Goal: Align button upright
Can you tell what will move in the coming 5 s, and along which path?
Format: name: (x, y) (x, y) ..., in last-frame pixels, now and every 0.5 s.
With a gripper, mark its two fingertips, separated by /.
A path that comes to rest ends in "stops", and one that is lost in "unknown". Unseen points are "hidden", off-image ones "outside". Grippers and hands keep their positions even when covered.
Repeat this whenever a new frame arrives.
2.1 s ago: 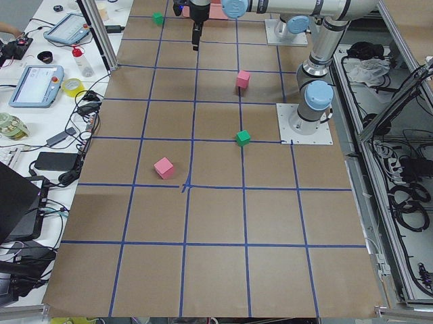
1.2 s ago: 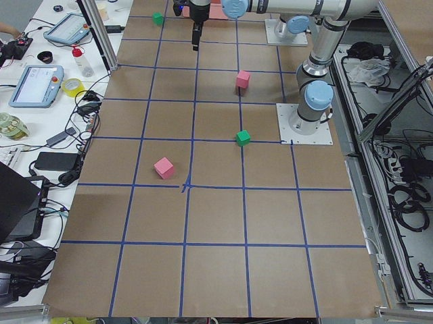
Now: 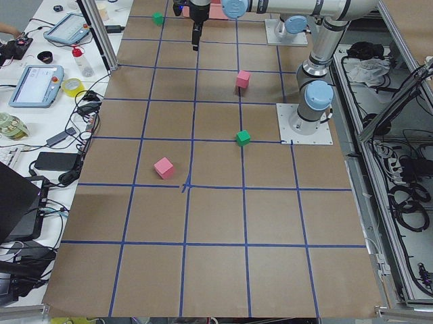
robot's right gripper: outside outside outside outside (205, 6)/outside (206, 10)/(208, 3) (207, 12)/(208, 7) (205, 5)/(206, 2) outside outside (185, 30)/(185, 27)

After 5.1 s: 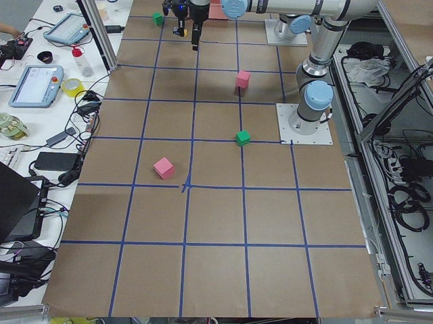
yellow-capped push button: (179, 32) (180, 45) (180, 59) (181, 69) stops
robot's left gripper: (195, 51)/(198, 38) (195, 51)/(198, 38) (195, 51)/(198, 38) (195, 51)/(198, 37) (196, 51)/(199, 38) (197, 57)/(198, 44) (200, 62)/(199, 49) (197, 68)/(196, 55) (194, 70)/(193, 58) (192, 73)/(192, 62) (192, 76)/(192, 65)
robot's right gripper: (184, 36)/(184, 33) (183, 59)/(182, 56) (183, 72)/(183, 68) (184, 74)/(184, 70) (185, 68)/(183, 59) (188, 50)/(185, 40) (192, 22)/(191, 12) (198, 9)/outside (205, 5)/outside (213, 4)/outside (213, 4)/outside

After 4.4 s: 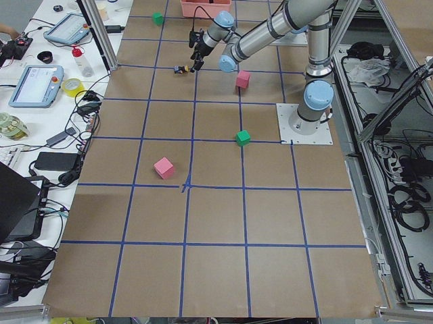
yellow-capped push button: (181, 70) (181, 70) (181, 70) (181, 70) (181, 69) (181, 66) (180, 64) (184, 61) (189, 58) (193, 56) (195, 57)
robot's left gripper: (192, 72)/(192, 60) (192, 76)/(193, 65) (189, 74)/(189, 63) (186, 75)/(185, 64) (185, 75)/(185, 67) (184, 72)/(184, 67) (184, 68)/(184, 63) (187, 66)/(187, 61) (193, 61)/(193, 56) (200, 56)/(197, 51) (204, 58)/(199, 54)

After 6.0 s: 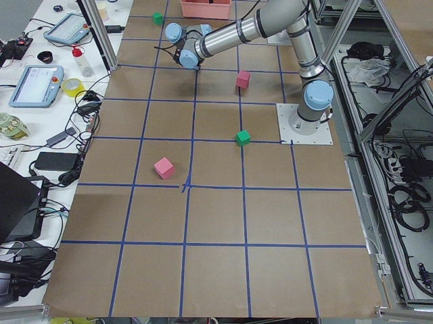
robot's left gripper: (203, 62)/(198, 58) (204, 60)/(198, 57) (204, 60)/(198, 57) (205, 62)/(195, 55) (200, 59)/(190, 49) (201, 55)/(196, 41) (204, 46)/(206, 32) (205, 41)/(208, 27) (206, 46)/(209, 33) (205, 50)/(207, 37) (203, 52)/(206, 39)

